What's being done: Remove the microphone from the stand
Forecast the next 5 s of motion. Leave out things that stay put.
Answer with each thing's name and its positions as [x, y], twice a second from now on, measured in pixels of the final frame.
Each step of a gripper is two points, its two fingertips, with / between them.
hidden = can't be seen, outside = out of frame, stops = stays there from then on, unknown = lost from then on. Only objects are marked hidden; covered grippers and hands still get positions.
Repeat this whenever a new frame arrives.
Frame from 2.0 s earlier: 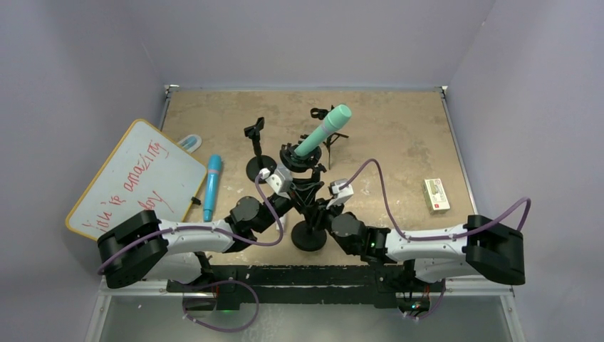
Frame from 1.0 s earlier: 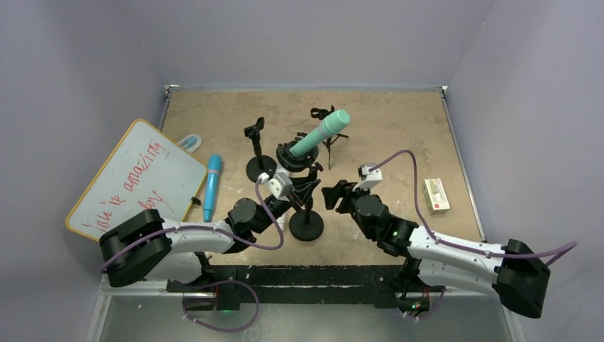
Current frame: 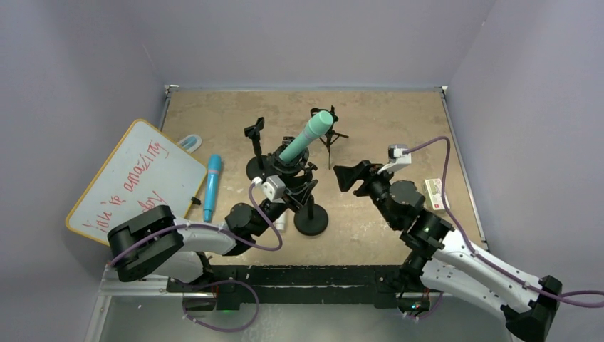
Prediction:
mint green microphone: [307, 137] [312, 145] [312, 148] [308, 144] [304, 140] [307, 141] [310, 144] [310, 148] stops
robot's left gripper: [312, 174]/[317, 179] [309, 176]/[318, 185] [310, 179]/[318, 187] [311, 180]/[318, 187] [313, 183]/[315, 185] [314, 183]/[316, 185] [315, 184]/[317, 186] [314, 189]/[316, 191] stops
robot's right gripper: [336, 166]/[356, 165] [324, 173]/[342, 170] [322, 171]/[335, 166] [303, 163]/[311, 160] [305, 163]/[309, 161] [305, 165]/[308, 163] [306, 167]/[309, 166] [305, 172]/[307, 171] stops

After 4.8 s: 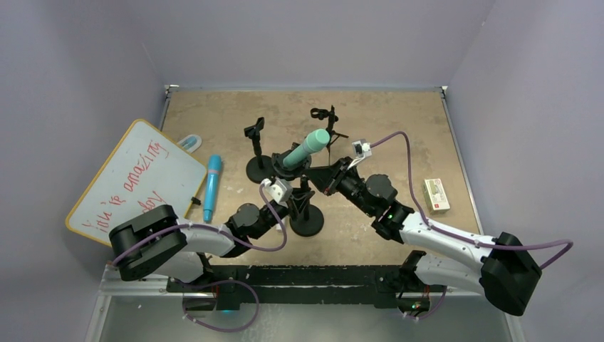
mint green microphone: [306, 148] [309, 149] [308, 155] [308, 161] [306, 166] [305, 170] [303, 174] [299, 172] [291, 169] [289, 167] [294, 167]
robot's left gripper: [313, 189]/[315, 192] [308, 186]/[313, 192] [306, 192]/[307, 194] [303, 192]/[311, 200] [294, 215]/[302, 223] [286, 211]/[294, 218] [283, 203]/[293, 211] [277, 187]/[291, 198] [272, 180]/[287, 193] [279, 178]/[293, 193] [294, 174]/[301, 181]
robot's right gripper: [304, 172]/[305, 171] [305, 173]/[307, 172] [304, 176]/[306, 175] [304, 180]/[305, 180] [304, 185]/[305, 184] [301, 191]/[310, 187] [303, 192]/[318, 188] [298, 191]/[313, 189] [293, 187]/[308, 186] stops

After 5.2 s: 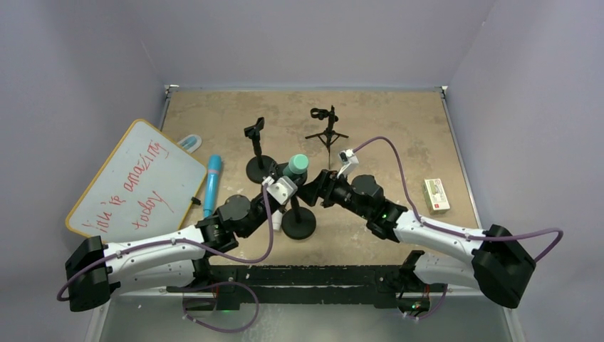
mint green microphone: [295, 167] [289, 167] [287, 166] [284, 164] [284, 166] [288, 170] [287, 170] [282, 163] [259, 165] [249, 175] [245, 189]
robot's left gripper: [299, 175]/[300, 176] [304, 174]/[304, 175] [303, 173]/[304, 174] [287, 163]/[288, 164] [259, 170]/[260, 171] [265, 181]/[266, 182] [281, 163]/[299, 184] [288, 158]/[297, 169] [253, 158]/[265, 166] [254, 171]/[265, 177] [247, 176]/[257, 178]

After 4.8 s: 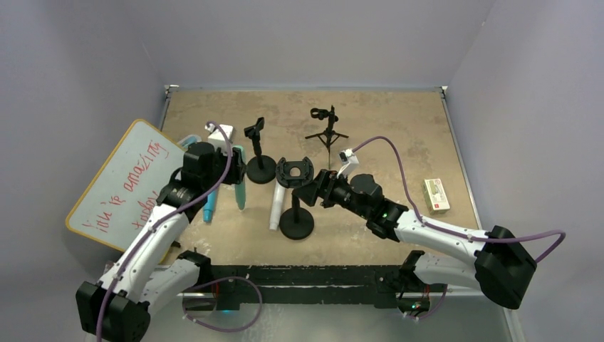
mint green microphone: [240, 178] [252, 205] [253, 211] [259, 215] [266, 217] stops
black round-base stand with ring mount: [296, 197] [296, 199] [298, 200] [299, 201] [299, 202] [299, 202] [300, 201] [302, 194] [315, 183] stops
robot's left gripper: [237, 165]/[247, 167] [253, 186]/[262, 187] [257, 196]/[265, 196] [256, 193]/[266, 193] [253, 179]/[266, 179] [253, 173]/[266, 173] [254, 173]/[266, 173] [254, 173]/[266, 173] [253, 172]/[265, 173] [251, 173]/[264, 173] [248, 169]/[261, 170]
robot's right gripper: [295, 190]/[311, 188] [297, 194]/[313, 191] [300, 195]/[316, 193] [303, 197]/[318, 194] [307, 195]/[322, 190] [312, 200]/[328, 193] [305, 211]/[318, 201] [299, 204]/[304, 200] [313, 189]/[319, 186] [311, 196]/[329, 190] [329, 190]/[353, 186]

